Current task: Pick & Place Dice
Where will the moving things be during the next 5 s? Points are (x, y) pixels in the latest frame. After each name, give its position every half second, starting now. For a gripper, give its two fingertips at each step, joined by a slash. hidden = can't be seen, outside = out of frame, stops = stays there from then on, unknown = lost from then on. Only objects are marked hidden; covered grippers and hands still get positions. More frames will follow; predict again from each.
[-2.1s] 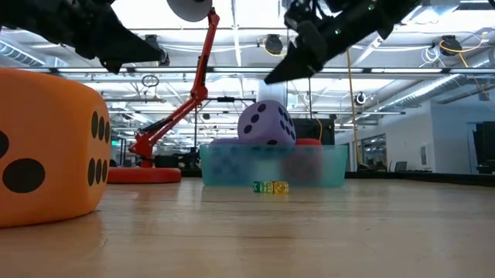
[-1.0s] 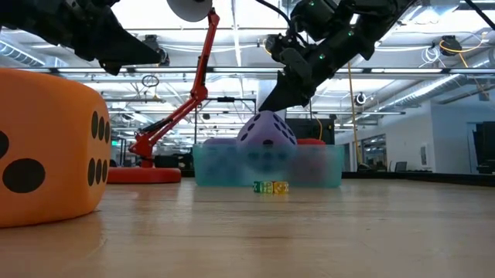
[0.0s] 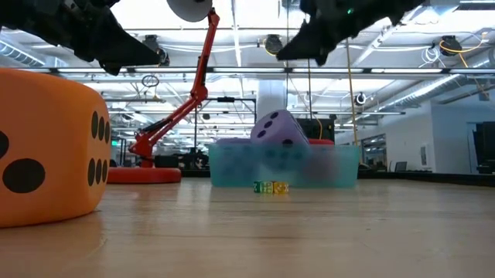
robot's left gripper: (159, 57)/(159, 56) (148, 39)/(147, 39) (116, 3)/(115, 3) (121, 7)/(121, 7) outside outside (74, 50)/outside (86, 83)/(13, 21) (65, 127)/outside (89, 126)/(49, 78) (118, 105)/(75, 23)
robot's right gripper: (277, 57)/(277, 57) (317, 7)/(317, 7) (346, 51)/(346, 51) (352, 73)/(352, 74) stops

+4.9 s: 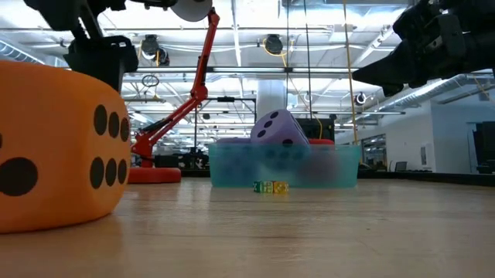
large orange foam die: (40, 145) (38, 145) (35, 145) (34, 144) (34, 144) (36, 143) (36, 142) (35, 142) (37, 143) (39, 144) (56, 149)
robot's left gripper: (114, 108)/(71, 30) (107, 109)/(52, 31) (63, 112)/outside (94, 62)/outside (88, 95)/outside (87, 114)/(5, 81) (79, 115)/outside (78, 106)/outside (95, 68)/(9, 3) (82, 111)/outside (99, 101)/(30, 87)

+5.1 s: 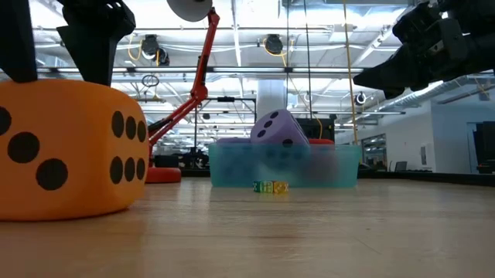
large orange foam die: (59, 150) (79, 150) (90, 145) (78, 152) (77, 152) (107, 105) (177, 26) (204, 61) (230, 96) (237, 107) (235, 109)
robot's left gripper: (96, 101)/(23, 88) (127, 120)/(68, 107) (133, 160)/(81, 152) (119, 192)/(59, 188) (117, 192)/(62, 197) (153, 104)/(111, 86) outside outside (238, 96)/(244, 92) (238, 118)/(244, 117) (231, 116)/(237, 123)
robot's right gripper: (353, 78)/(353, 78) (353, 78)/(353, 78) (353, 79)/(353, 79) (353, 79)/(353, 79) (353, 78)/(353, 78) (352, 75)/(352, 75) (352, 75)/(352, 75) (352, 75)/(352, 75) (347, 65)/(347, 65) (319, 69)/(319, 69) (287, 66)/(287, 66)

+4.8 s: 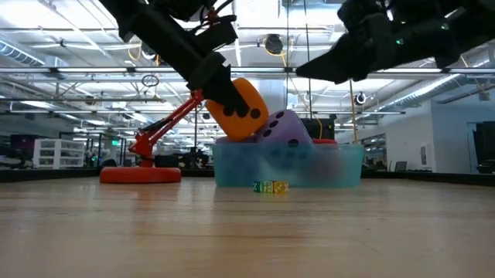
large orange foam die: (237, 109) (232, 110) (228, 111) (231, 119) (238, 121) (241, 123) (241, 125) (241, 125) (242, 125) (239, 123) (238, 121)
robot's left gripper: (232, 117)/(237, 123) (233, 98)/(237, 99) (232, 99)/(236, 95) (234, 124)/(237, 135) (236, 131)/(235, 142) (239, 130)/(238, 142) (244, 124)/(243, 139) (248, 120)/(250, 135) (248, 117)/(252, 130) (247, 111)/(252, 124) (245, 106)/(250, 121)
robot's right gripper: (293, 70)/(293, 70) (286, 63)/(286, 63) (285, 71)/(285, 71) (288, 81)/(288, 81) (282, 71)/(282, 71) (246, 85)/(246, 85) (243, 101)/(243, 101) (246, 113)/(246, 113) (247, 117)/(247, 117) (249, 122)/(249, 122) (252, 128)/(252, 128)

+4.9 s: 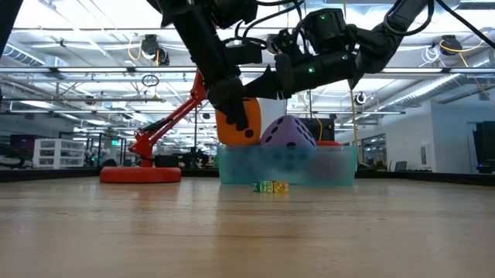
large orange foam die: (237, 121) (240, 120) (242, 121) (243, 121) (245, 121) (246, 121) (246, 121) (247, 122) (250, 123) (257, 124) (256, 125)
large purple foam die: (288, 142) (288, 142) (289, 142) (291, 142) (293, 142) (293, 142) (292, 142) (292, 142) (295, 140) (301, 141) (302, 142)
large purple foam die: (243, 161) (243, 161) (243, 161) (243, 161) (245, 161) (246, 161) (246, 161) (245, 161) (246, 161) (252, 162) (254, 162)
robot's left gripper: (245, 108)/(250, 122) (246, 106)/(253, 118) (247, 108)/(255, 118) (248, 110)/(257, 118) (248, 111)/(260, 116) (248, 112)/(260, 115) (248, 112)/(262, 114) (245, 120)/(258, 121) (247, 134)/(261, 136) (251, 142)/(265, 143) (253, 141)/(267, 142)
robot's right gripper: (251, 127)/(251, 127) (256, 136)/(256, 136) (258, 140)/(258, 140) (258, 141)/(258, 141) (257, 138)/(257, 138) (259, 142)/(259, 142) (259, 142)/(259, 142) (258, 141)/(258, 141) (256, 131)/(256, 131) (259, 130)/(259, 130) (265, 140)/(265, 140)

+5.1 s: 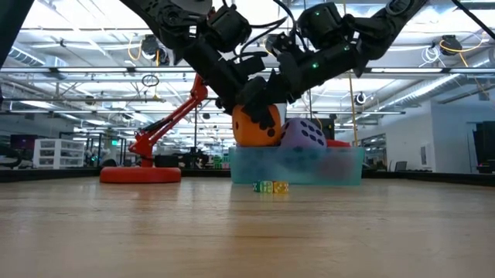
large orange foam die: (256, 125) (251, 124) (252, 124) (251, 124) (243, 109) (235, 78) (240, 67) (251, 71) (255, 79) (239, 100) (235, 105)
large purple foam die: (302, 142) (295, 143) (295, 142) (295, 142) (293, 143) stops
large red foam die: (332, 161) (326, 161) (325, 161) stops
robot's left gripper: (252, 134)/(267, 135) (252, 120)/(266, 121) (248, 128)/(263, 130) (246, 132)/(261, 134) (245, 124)/(257, 125) (244, 69)/(253, 56) (243, 79)/(249, 66) (259, 78)/(268, 64) (266, 90)/(277, 77) (243, 114)/(250, 109) (241, 111)/(247, 115)
robot's right gripper: (269, 145)/(269, 145) (270, 146)/(270, 146) (256, 125)/(256, 125) (263, 104)/(263, 104) (278, 106)/(278, 106) (274, 100)/(274, 100) (267, 85)/(267, 85) (265, 82)/(265, 82) (262, 100)/(262, 100) (275, 115)/(275, 115) (256, 70)/(256, 70)

